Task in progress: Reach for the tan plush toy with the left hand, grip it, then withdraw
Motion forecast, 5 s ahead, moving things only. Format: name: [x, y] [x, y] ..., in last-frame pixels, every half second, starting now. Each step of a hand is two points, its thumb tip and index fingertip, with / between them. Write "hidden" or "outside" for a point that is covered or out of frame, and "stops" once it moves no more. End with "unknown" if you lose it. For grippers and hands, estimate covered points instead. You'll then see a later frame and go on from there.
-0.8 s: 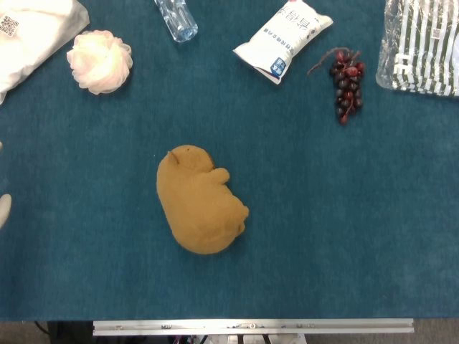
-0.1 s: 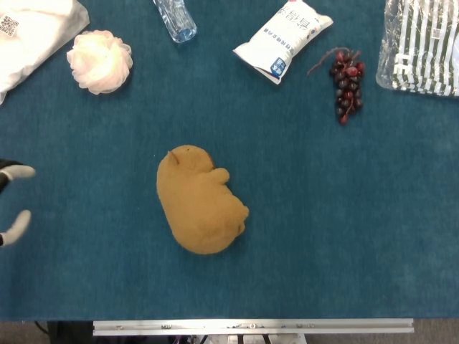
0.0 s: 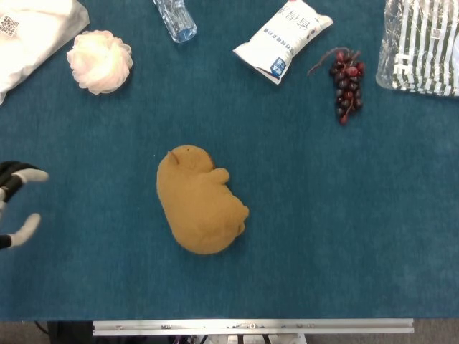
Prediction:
left robot hand: [37, 216]/[47, 176] [95, 227]/[113, 181] [172, 256]/[193, 188] [196, 266]/[221, 205] [215, 272]/[243, 216] [216, 266]/[242, 206] [212, 269]/[237, 211] [208, 257]/[231, 195] [206, 265]/[229, 206] [161, 233]/[180, 172] [87, 215]/[86, 150]

